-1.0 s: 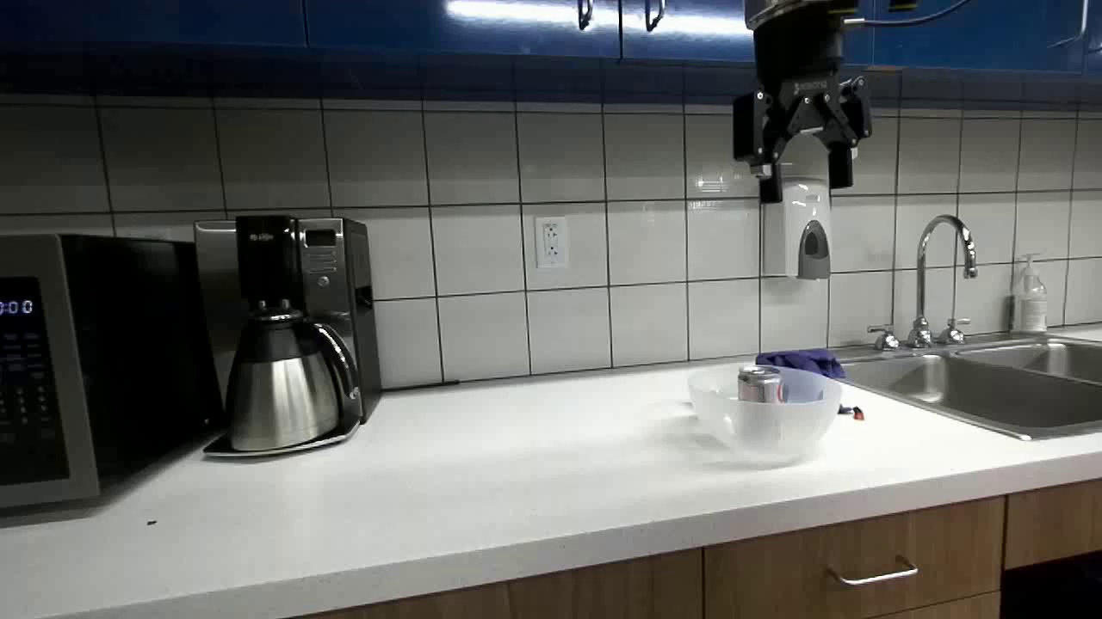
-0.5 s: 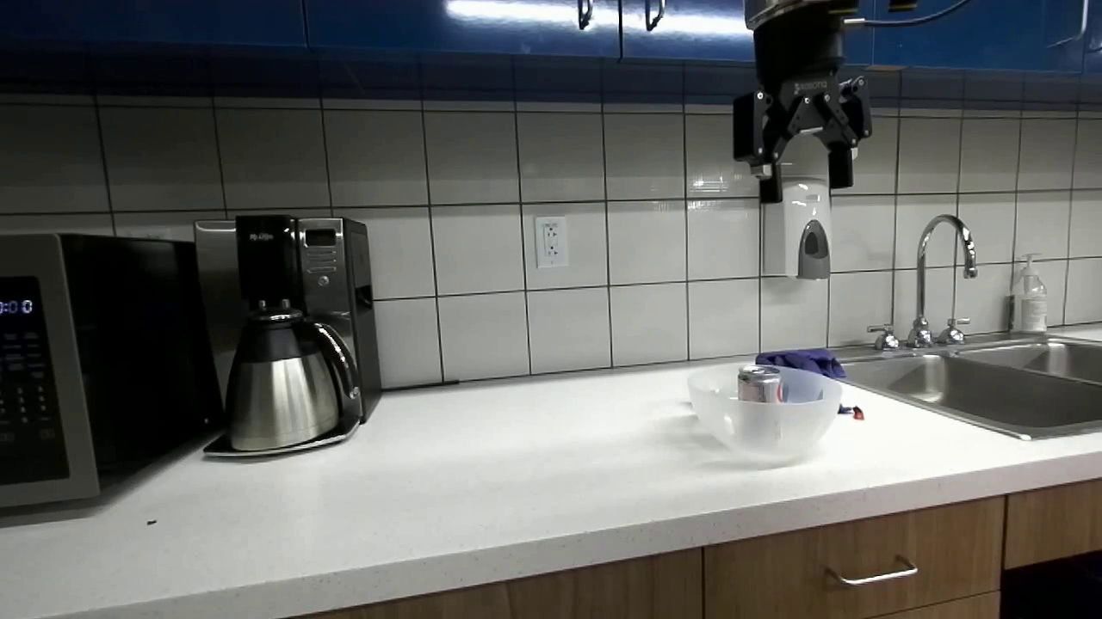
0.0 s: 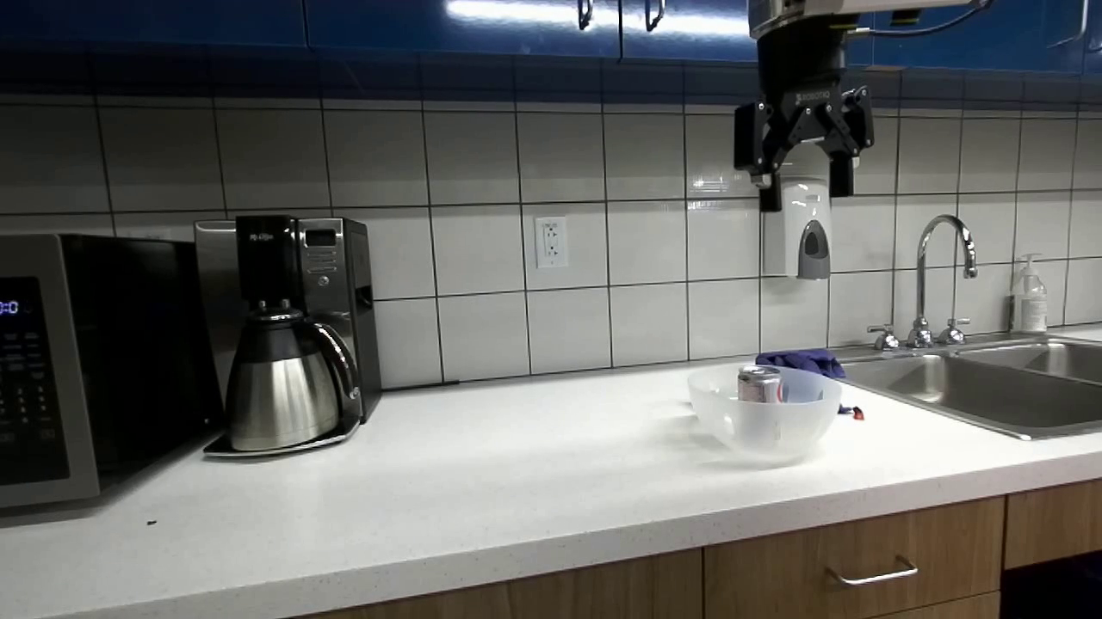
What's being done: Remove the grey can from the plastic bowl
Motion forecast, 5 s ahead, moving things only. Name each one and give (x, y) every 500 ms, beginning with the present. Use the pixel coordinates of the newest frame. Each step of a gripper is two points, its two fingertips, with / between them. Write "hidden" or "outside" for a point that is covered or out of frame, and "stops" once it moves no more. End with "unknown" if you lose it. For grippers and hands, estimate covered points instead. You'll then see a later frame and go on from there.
gripper: (837, 196)/(776, 211) (829, 232)/(768, 246) (820, 290)/(761, 303) (807, 323)/(751, 337) (802, 341)/(748, 355) (793, 357)/(741, 371) (788, 370)/(736, 385) (791, 386)/(740, 402) (799, 396)/(748, 412) (788, 405)/(753, 417) (784, 402)/(749, 413)

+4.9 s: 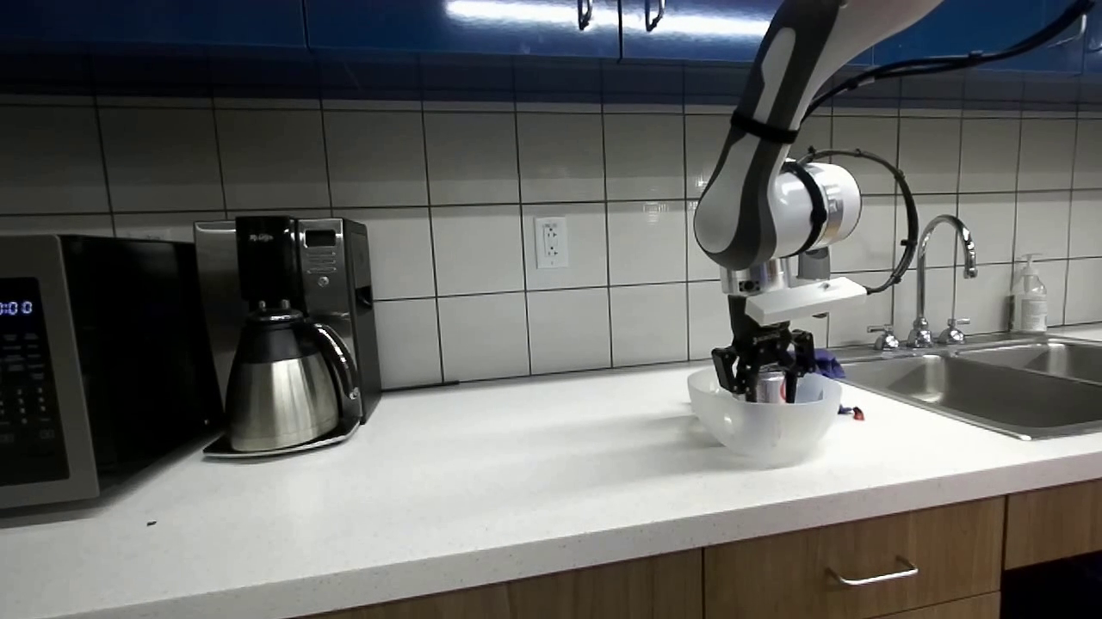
grey soda can: (764, 409) (757, 374) (743, 335) (709, 305) (664, 303) (639, 334) (628, 380) (623, 410) (622, 428) stops
gripper: (787, 404)/(751, 415) (779, 380)/(744, 390) (765, 335)/(730, 344) (732, 304)/(695, 312) (684, 301)/(645, 309) (657, 331)/(618, 340) (651, 379)/(613, 390) (645, 409)/(607, 422) (645, 424)/(606, 437) (650, 419)/(599, 438) (646, 405)/(592, 424)

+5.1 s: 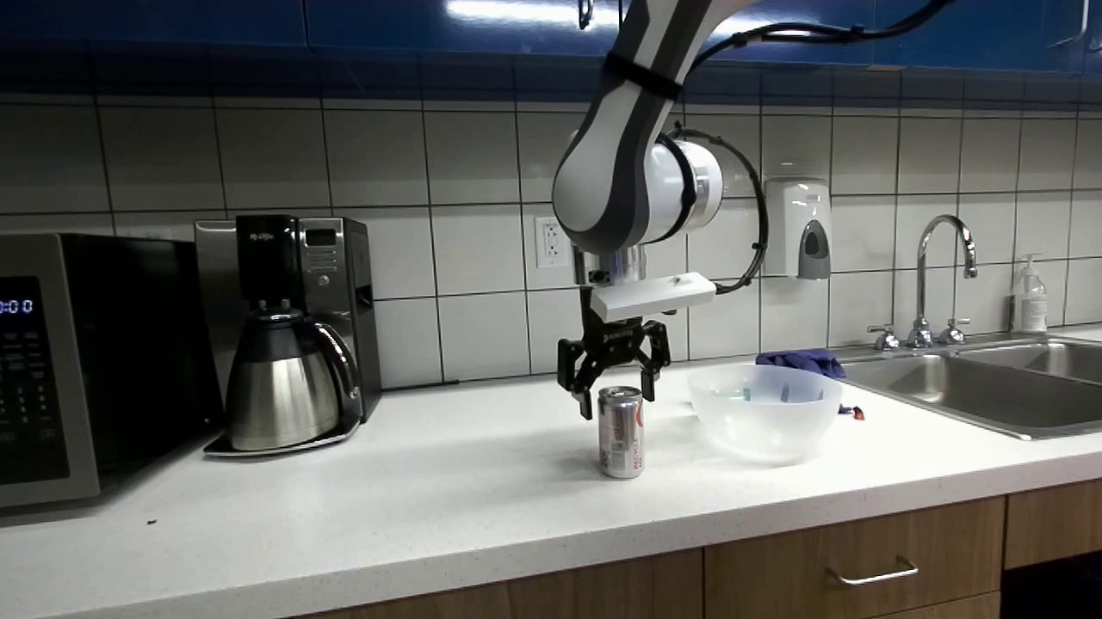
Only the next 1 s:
gripper: (645, 399)/(590, 418) (638, 364)/(584, 380) (654, 317)/(597, 333)

